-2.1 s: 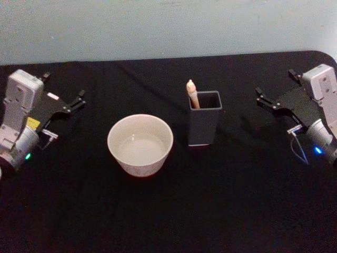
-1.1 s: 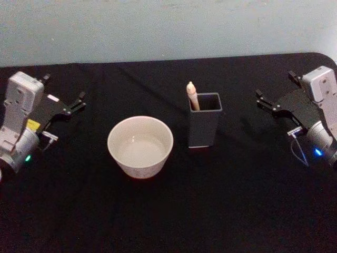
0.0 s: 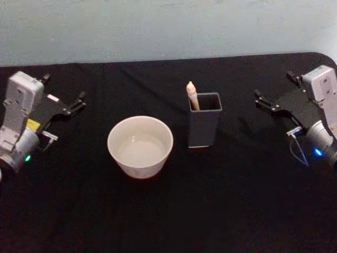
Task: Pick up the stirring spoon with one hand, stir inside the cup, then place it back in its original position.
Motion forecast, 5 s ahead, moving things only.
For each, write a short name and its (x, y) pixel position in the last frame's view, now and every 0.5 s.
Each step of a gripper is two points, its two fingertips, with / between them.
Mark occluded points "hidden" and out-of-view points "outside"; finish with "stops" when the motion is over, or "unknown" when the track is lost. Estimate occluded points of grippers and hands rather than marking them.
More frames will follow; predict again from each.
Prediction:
spoon with cream handle: (196, 110) (196, 108) (196, 108) (196, 108) (196, 108) (196, 108) (196, 108) (199, 107) (199, 108) (199, 100) (203, 72)
robot's right gripper: (258, 89)/(288, 71) (243, 79)/(274, 61) (208, 87)/(236, 67) (187, 94)/(213, 73) (180, 94)/(206, 73) (179, 94)/(205, 74) (182, 91)/(202, 76) (189, 86)/(197, 81) (190, 86)/(196, 81) (193, 76)/(199, 71) (201, 44)/(207, 40)

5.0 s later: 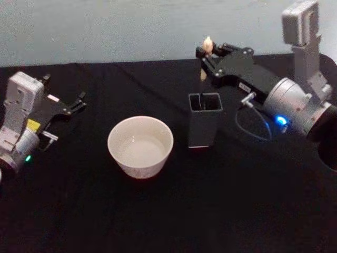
spoon with cream handle: (203, 72) (192, 59) (162, 82) (146, 104) (142, 117) (141, 121) (147, 122) (153, 123) (151, 129) (139, 134) (131, 131)
robot's right gripper: (201, 44)/(207, 40) (188, 33)/(195, 28) (157, 60)/(163, 54) (141, 83)/(147, 78) (136, 98)/(142, 92) (134, 101)/(140, 96) (140, 99)/(146, 94) (149, 99)/(155, 94) (147, 110)/(153, 104) (132, 117)/(138, 111) (121, 111)/(127, 106)

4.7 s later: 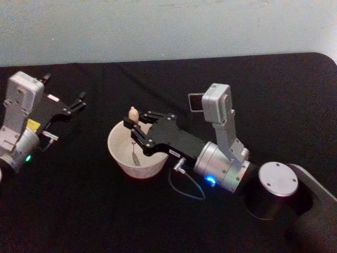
spoon with cream handle: (134, 135) (128, 129) (138, 123) (148, 118) (146, 125) (138, 130) (133, 123) (141, 116) (144, 119) (142, 128) (140, 136)
robot's right gripper: (127, 115)/(132, 110) (121, 107)/(127, 102) (132, 98)/(138, 93) (144, 97)/(150, 92) (144, 107)/(150, 102) (131, 112)/(137, 107) (124, 105)/(129, 100) (135, 92)/(141, 87) (147, 97)/(152, 92) (146, 109)/(152, 104) (133, 117)/(139, 112)

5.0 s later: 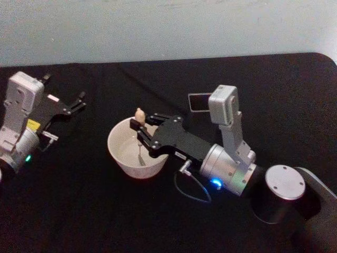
spoon with cream handle: (140, 136) (133, 127) (140, 120) (151, 109) (162, 89) (173, 70) (189, 69) (207, 73) (209, 81) (208, 88) (207, 94)
robot's right gripper: (133, 117)/(139, 112) (124, 107)/(130, 102) (134, 97)/(140, 92) (141, 97)/(147, 92) (144, 84)/(151, 79) (168, 46)/(176, 42) (203, 35)/(210, 31) (211, 45)/(218, 42) (211, 54)/(218, 50) (206, 67)/(213, 64) (203, 74)/(209, 71)

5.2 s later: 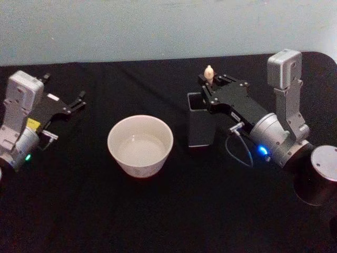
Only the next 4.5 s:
spoon with cream handle: (206, 96) (200, 96) (195, 97) (193, 98) stops
robot's right gripper: (203, 74)/(210, 71) (196, 76)/(215, 66) (190, 80)/(221, 64) (190, 79)/(221, 63) (213, 39)/(247, 27) (231, 63)/(264, 53) (227, 80)/(258, 69) stops

